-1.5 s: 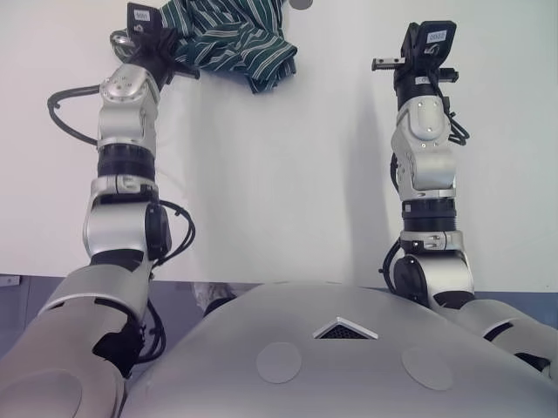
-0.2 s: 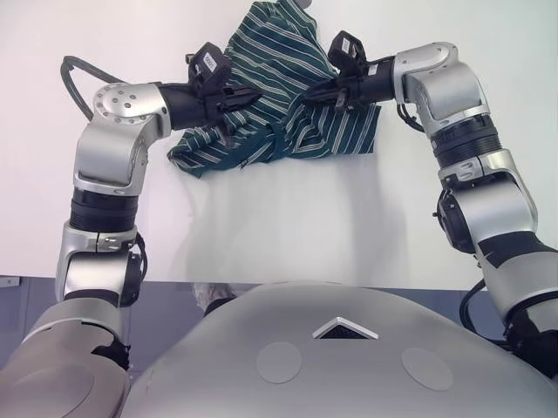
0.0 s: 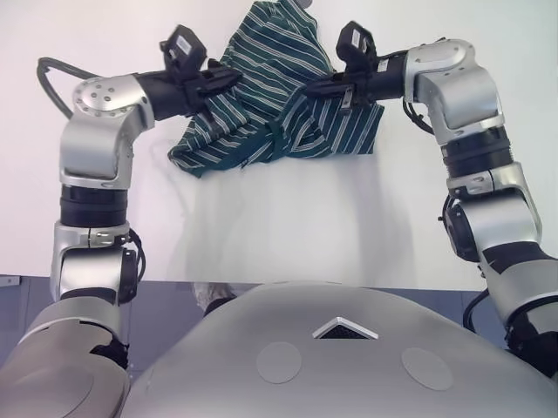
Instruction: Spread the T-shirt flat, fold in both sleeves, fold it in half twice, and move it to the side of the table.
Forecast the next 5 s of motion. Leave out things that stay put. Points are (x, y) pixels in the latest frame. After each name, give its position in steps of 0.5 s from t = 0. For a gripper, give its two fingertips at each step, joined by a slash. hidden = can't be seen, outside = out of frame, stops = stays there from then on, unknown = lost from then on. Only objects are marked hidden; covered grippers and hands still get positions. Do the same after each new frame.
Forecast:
green striped T-shirt: (277, 103) (287, 91) (296, 79) (315, 58) (347, 24) (310, 26) (299, 88) (297, 140) (298, 157) (299, 174) (304, 170)
left gripper: (242, 73)/(239, 78) (251, 106)/(249, 111) (260, 138)/(259, 143) (265, 158)/(265, 163) outside outside (227, 105)/(225, 114) (235, 138)/(233, 150) (247, 109)/(245, 118) (259, 80)/(256, 86) (234, 52)/(226, 51)
right gripper: (302, 87)/(303, 93) (318, 54)/(320, 60) (334, 20)/(336, 26) (344, 0)/(346, 6) outside outside (393, 115)/(394, 128) (375, 134)/(376, 156) (363, 109)/(363, 124) (351, 83)/(350, 91) (357, 60)/(355, 65)

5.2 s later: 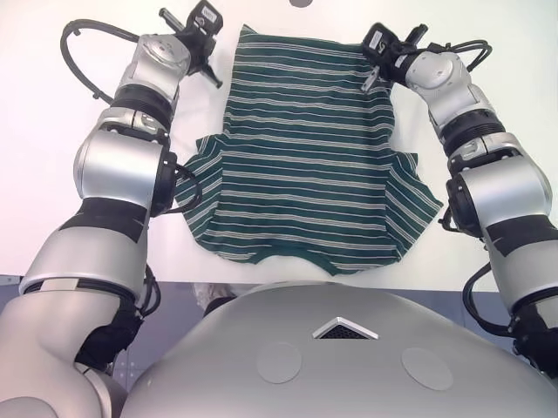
green striped T-shirt: (307, 162) (314, 143) (321, 124) (327, 109) (331, 108) (334, 107) (330, 105) (325, 104) (325, 103) (321, 125) (320, 126)
left gripper: (214, 41)/(202, 37) (214, 74)/(206, 73) (214, 107)/(210, 110) (219, 132)/(218, 137) (253, 132)/(252, 137) (282, 127)/(280, 133) (269, 115)/(268, 121) (248, 135)/(247, 152) (247, 152)/(246, 176) (258, 180)/(256, 195) (254, 127)/(252, 134)
right gripper: (364, 51)/(362, 57) (356, 54)/(354, 59) (349, 56)/(347, 61) (350, 55)/(348, 61) (400, 67)/(398, 76) (440, 117)/(440, 127) (405, 144)/(405, 150) (395, 153)/(395, 169) (403, 170)/(405, 190) (388, 195)/(391, 206) (405, 148)/(405, 156)

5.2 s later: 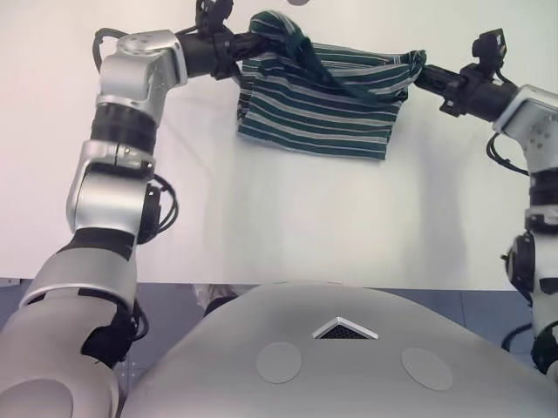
green striped T-shirt: (323, 94) (320, 84) (319, 93) (298, 101) (285, 116) (286, 139) (278, 95) (262, 70) (288, 86) (342, 135) (478, 143)
left gripper: (269, 40)/(269, 46) (235, 27)/(231, 37) (289, 118)/(289, 125) (241, 126)/(241, 141) (218, 147)/(217, 163) (232, 186)/(231, 193) (234, 59)/(232, 67) (225, 19)/(222, 27) outside (176, 0)/(166, 3) (166, 17)/(160, 28)
right gripper: (416, 71)/(413, 79) (409, 30)/(411, 43) (377, 98)/(377, 104) (348, 139)/(347, 154) (334, 173)/(333, 190) (342, 196)/(343, 204) (331, 84)/(332, 92) (302, 58)/(304, 63) (312, 99)/(314, 104) (319, 115)/(319, 121) (476, 108)/(478, 112)

